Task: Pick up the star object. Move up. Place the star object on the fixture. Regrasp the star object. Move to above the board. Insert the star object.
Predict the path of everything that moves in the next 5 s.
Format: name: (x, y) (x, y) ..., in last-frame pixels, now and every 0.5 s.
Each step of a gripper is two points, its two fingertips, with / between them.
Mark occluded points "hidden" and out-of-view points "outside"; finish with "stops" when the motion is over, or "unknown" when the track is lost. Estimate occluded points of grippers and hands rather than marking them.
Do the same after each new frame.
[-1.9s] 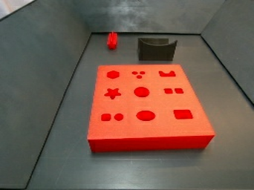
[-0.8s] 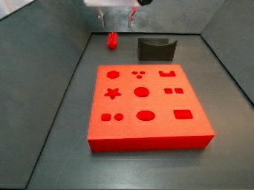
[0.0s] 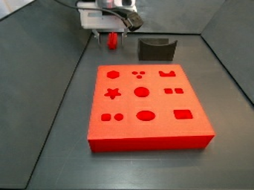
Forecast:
red star peg: (112, 41) (111, 40) (111, 40) (111, 35) (111, 29) (110, 20) (109, 5) (110, 0) (119, 1) (131, 3) (142, 2)
gripper: (122, 44)/(102, 45) (116, 46)/(107, 47) (117, 47)/(108, 47) (116, 47)/(107, 47) (117, 37)/(107, 37) (117, 27)/(107, 28) (116, 11)/(106, 11) outside/(105, 0) (126, 5)/(114, 5) (138, 8)/(125, 8) (148, 9)/(136, 9)

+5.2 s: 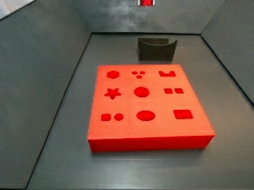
red star peg: (146, 1) (155, 3) (158, 7) (157, 19) (157, 35) (157, 39) stops
gripper: (153, 6)/(140, 7) (163, 5)/(151, 6) (168, 5)/(156, 6) (166, 21)/(154, 21) (164, 41)/(153, 41) (164, 44)/(154, 44) (173, 35)/(149, 34) (177, 16)/(151, 15) (183, 2)/outside stops

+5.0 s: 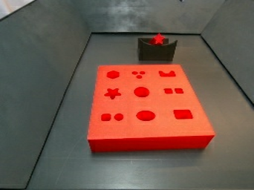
red star peg: (157, 40) (157, 40) (157, 40) (157, 40) (157, 40) (157, 40) (157, 40) (157, 40) (159, 36) (166, 16) hidden
gripper: (181, 2)/outside outside outside outside (173, 7)/(147, 5) (169, 26)/(144, 25) (167, 39)/(144, 39) (167, 42)/(145, 43) (164, 37)/(154, 37) (171, 18)/(160, 17) outside

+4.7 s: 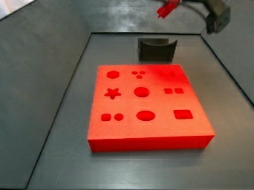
red star peg: (168, 7) hidden hidden hidden hidden hidden (106, 2) (96, 21) (95, 38) (103, 53) (107, 66)
gripper: (174, 9)/(163, 8) outside outside outside outside outside outside (106, 13)/(86, 10) (106, 36)/(88, 32) (116, 53)/(99, 48) (119, 65)/(102, 61)

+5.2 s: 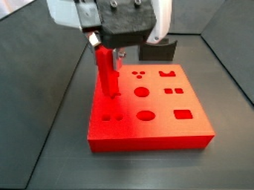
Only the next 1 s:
red star peg: (108, 71) (115, 75) (104, 73)
red board with shaped holes: (148, 106) (148, 106) (142, 104)
gripper: (118, 68)/(102, 64) (125, 72)/(109, 68) (115, 73)/(100, 68)

